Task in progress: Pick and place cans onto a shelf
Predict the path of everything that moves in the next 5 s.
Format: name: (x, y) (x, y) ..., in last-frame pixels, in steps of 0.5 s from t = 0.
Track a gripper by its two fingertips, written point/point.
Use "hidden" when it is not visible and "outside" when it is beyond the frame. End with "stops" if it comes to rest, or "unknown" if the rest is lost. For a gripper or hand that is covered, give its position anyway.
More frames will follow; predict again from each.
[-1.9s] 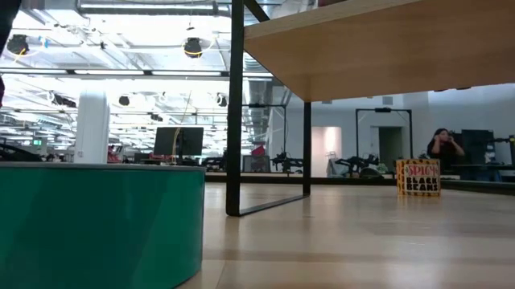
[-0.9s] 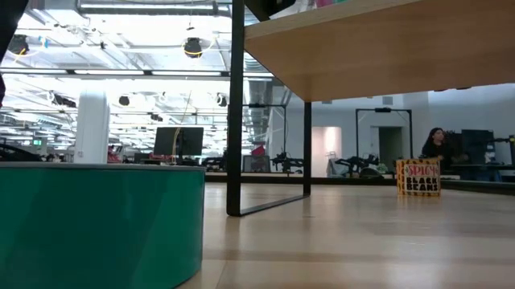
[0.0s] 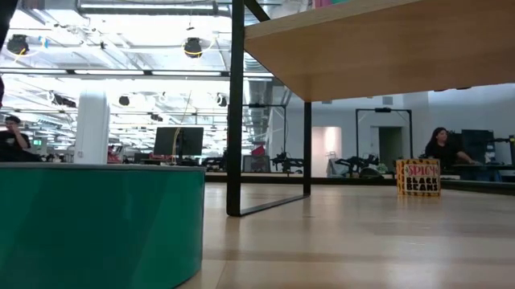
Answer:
robot's left gripper: outside outside outside (179, 4)/(179, 4) (175, 11)/(175, 11) stops
robot's right gripper: (396, 74)/(396, 74) (397, 65)/(396, 66) outside outside outside outside outside outside outside outside outside

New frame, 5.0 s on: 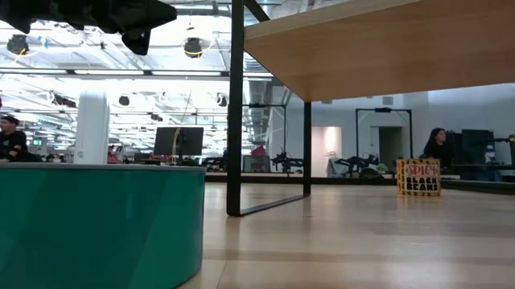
robot's left gripper: (175, 13)/(175, 13) (175, 13)/(175, 13) (175, 13)/(175, 13) (175, 13)/(175, 13) (175, 13)/(175, 13) (175, 13)/(175, 13) (173, 18)/(173, 18) (184, 41)/(184, 41) (180, 67)/(180, 67) (184, 83)/(184, 83) (184, 85)/(184, 85)
robot's right gripper: outside outside outside outside outside outside outside (422, 12)/(422, 13) (401, 84)/(402, 84) (397, 136)/(398, 136) (411, 157)/(420, 160)

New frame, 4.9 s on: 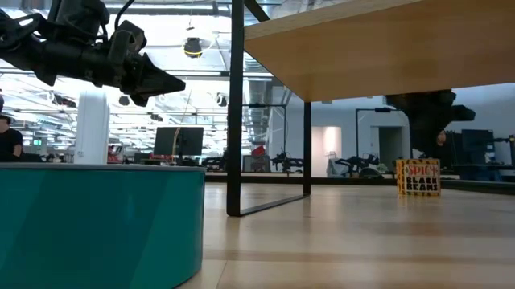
spicy black beans can: (418, 177) (415, 177) (415, 177) (398, 153) hidden hidden hidden hidden hidden hidden hidden
robot's right gripper: (408, 153)/(414, 155) (409, 165)/(422, 169) (414, 167)/(417, 168) (399, 146)/(400, 146) (410, 53)/(410, 53) outside outside outside outside outside outside

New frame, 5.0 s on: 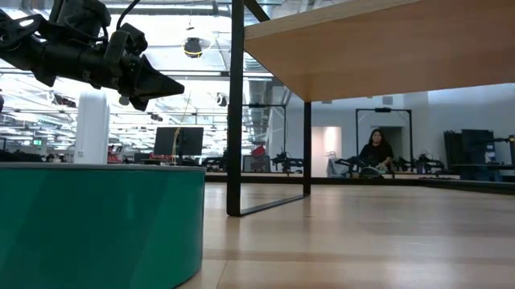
robot's left gripper: (183, 88)/(183, 88) (183, 88)/(183, 88) (183, 89)/(183, 89) (183, 89)/(183, 89) (183, 89)/(183, 89) (183, 90)/(183, 90) (183, 90)/(183, 90) (183, 88)/(183, 88) (170, 67)/(170, 67) (93, 21)/(93, 21) outside

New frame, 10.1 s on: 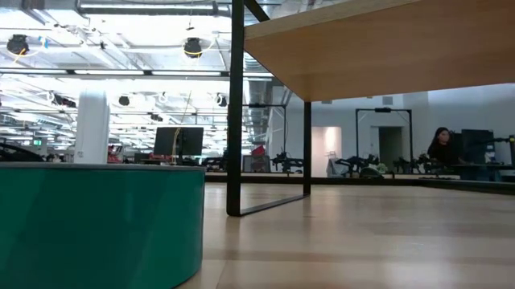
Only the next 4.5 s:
robot's left gripper: outside outside outside outside outside outside outside outside outside (66, 94)/outside

